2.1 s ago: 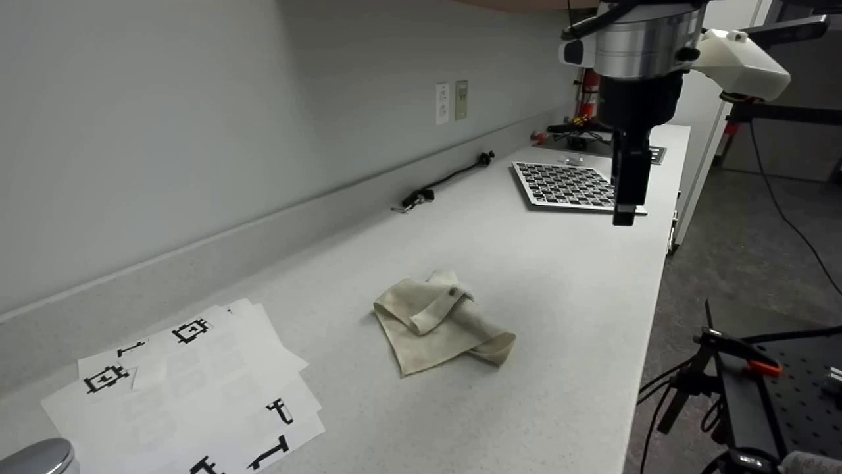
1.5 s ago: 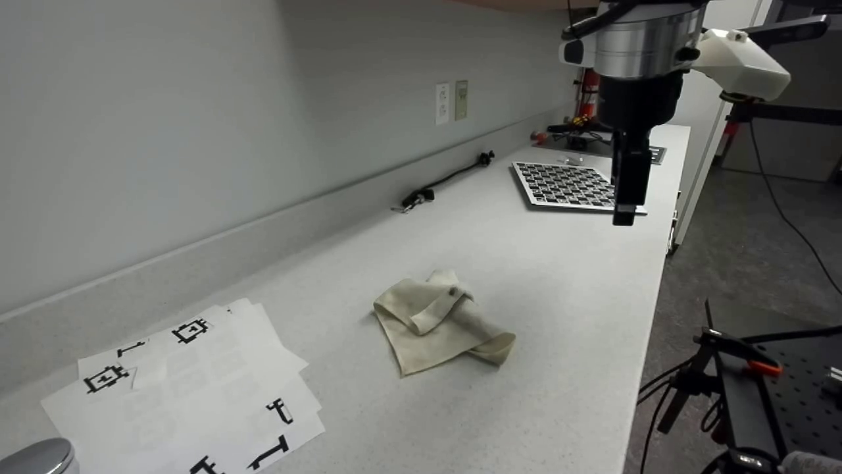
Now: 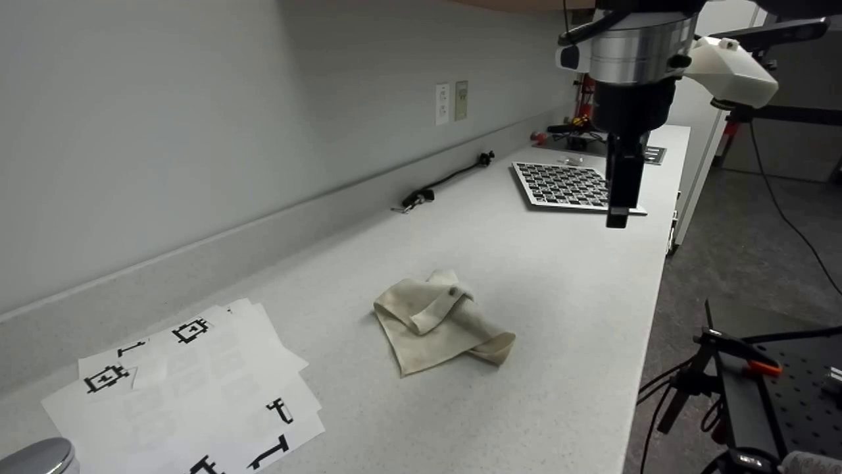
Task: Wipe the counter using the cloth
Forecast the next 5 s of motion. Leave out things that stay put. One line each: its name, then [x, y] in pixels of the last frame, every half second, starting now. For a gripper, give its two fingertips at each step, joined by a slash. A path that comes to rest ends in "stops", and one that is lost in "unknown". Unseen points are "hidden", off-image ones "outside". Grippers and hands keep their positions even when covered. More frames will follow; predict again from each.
beige cloth: [439, 324] [439, 324] [439, 324] [439, 324] [439, 324] [439, 324] [439, 324] [439, 324] [433, 325] [400, 310] [338, 261]
gripper: [612, 187]/[614, 223] [565, 207]/[565, 241] [514, 208]/[516, 244] [457, 219]/[452, 256] [429, 245]/[420, 282] [436, 266]/[431, 302] [434, 276]/[429, 311] [438, 288]/[434, 322] [426, 297]/[423, 310] [391, 283]/[390, 285] [329, 221]/[327, 223]

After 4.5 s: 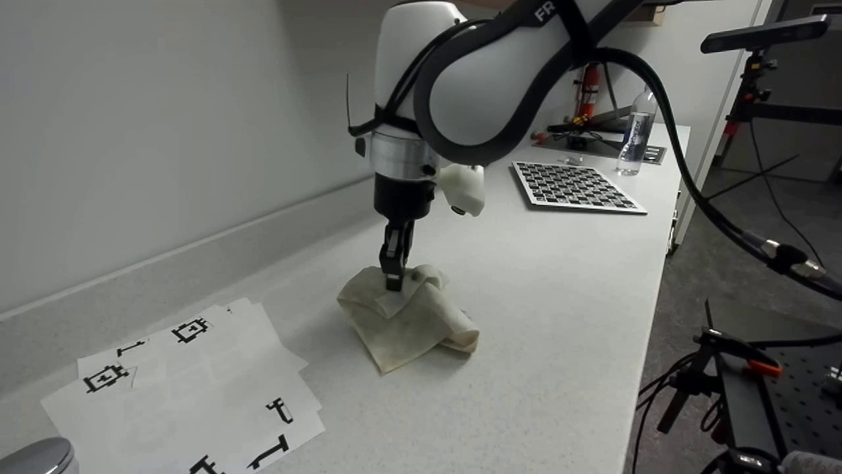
beige cloth: [404, 313] [343, 264] [327, 267] [324, 283] [320, 299] [326, 303] [333, 304] stops
gripper: [395, 285]/[394, 288] [333, 226]/[331, 228] [291, 194]/[288, 196] [289, 240]/[286, 242] [318, 262]/[314, 267] [338, 251]/[319, 274] [355, 217]/[332, 244] [347, 229]/[338, 240] [327, 255]/[327, 255] [329, 276]/[329, 276] [331, 286]/[331, 287]

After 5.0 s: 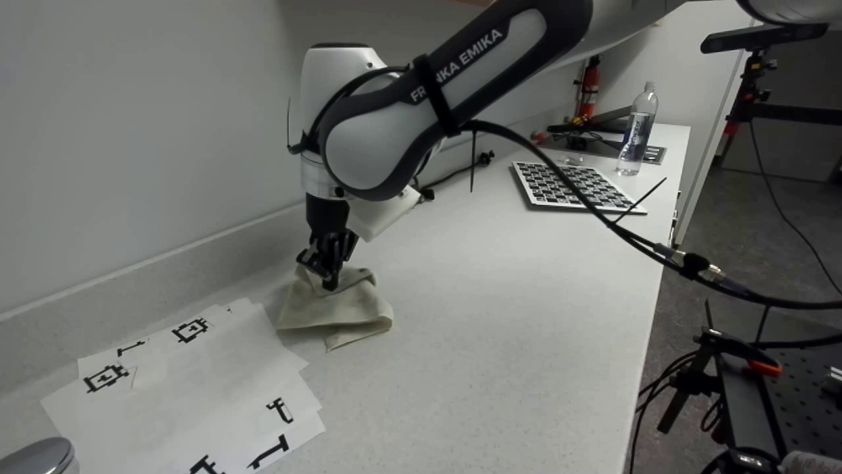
beige cloth: [333, 305] [334, 310] [340, 317] [378, 346] [441, 374] [462, 376] [467, 370] [467, 370] [469, 372] [476, 377] [479, 379]
gripper: [331, 286]/[331, 287] [332, 297]/[332, 297] [338, 308]/[338, 308] [371, 337]/[371, 337] [431, 363]/[431, 363] [462, 371]/[462, 371] [432, 317]/[431, 317] [399, 290]/[398, 291] [413, 305]/[412, 305] [450, 349]/[450, 350] [452, 349]/[452, 349]

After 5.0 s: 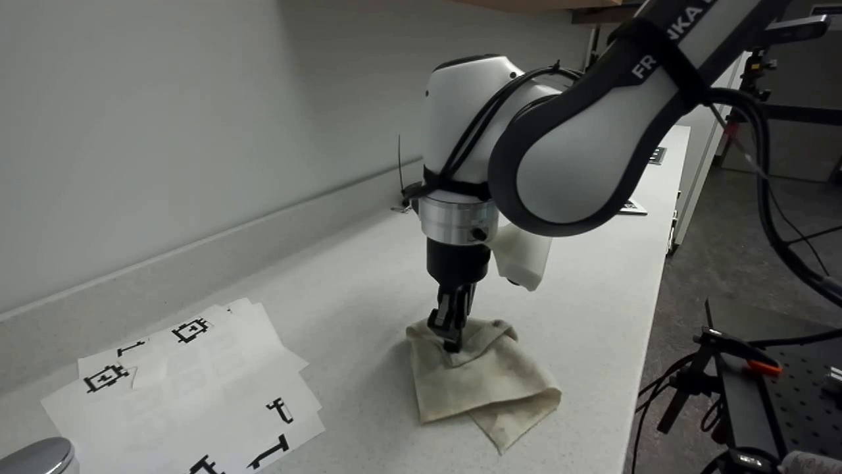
beige cloth: [479, 379] [452, 358] [417, 335] [412, 332] [413, 332] [415, 333] [417, 333] stops
gripper: [452, 349]/[452, 349] [425, 327]/[425, 327] [392, 305]/[392, 306] [353, 274]/[353, 274] [342, 264]/[341, 264] [358, 292]/[357, 292] [370, 301]/[370, 301] [368, 280]/[367, 280] [384, 271]/[383, 272] [395, 297]/[395, 297] [398, 322]/[397, 322]

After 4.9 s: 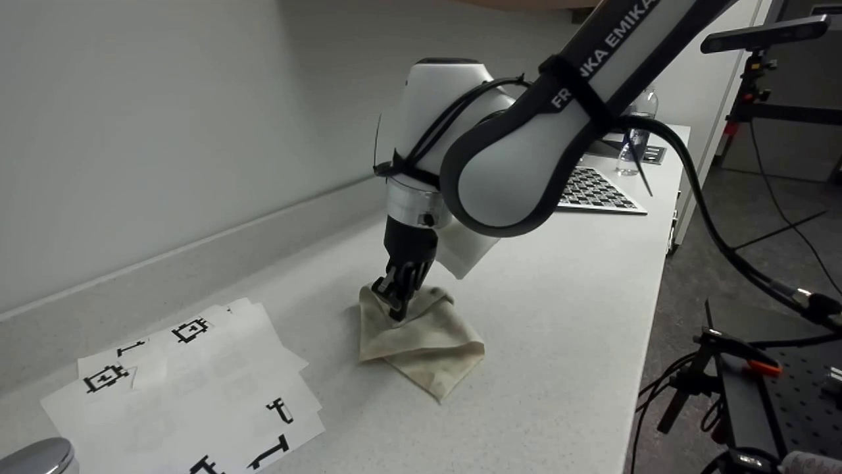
beige cloth: [418, 337] [423, 341] [440, 343] [456, 345] [463, 347] [466, 348] [468, 348] [468, 347] [468, 345] [469, 343] [474, 341]
gripper: [397, 317]/[396, 317] [402, 324]/[401, 324] [420, 325]/[420, 325] [439, 324]/[439, 325] [448, 325]/[447, 325] [453, 326]/[453, 326] stops

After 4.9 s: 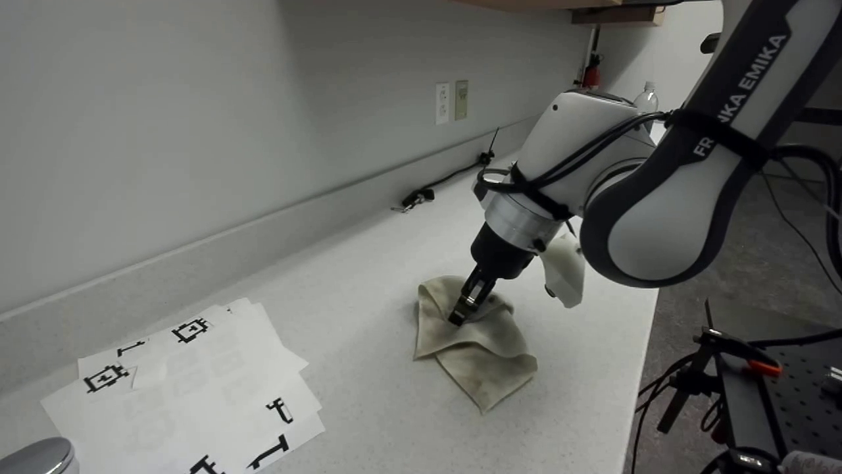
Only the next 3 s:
gripper: [454, 323]/[454, 323] [516, 295]/[516, 295] [526, 249]/[526, 250] [524, 240]/[524, 243] [527, 229]/[527, 251] [537, 225]/[539, 259] [538, 224]/[541, 258]

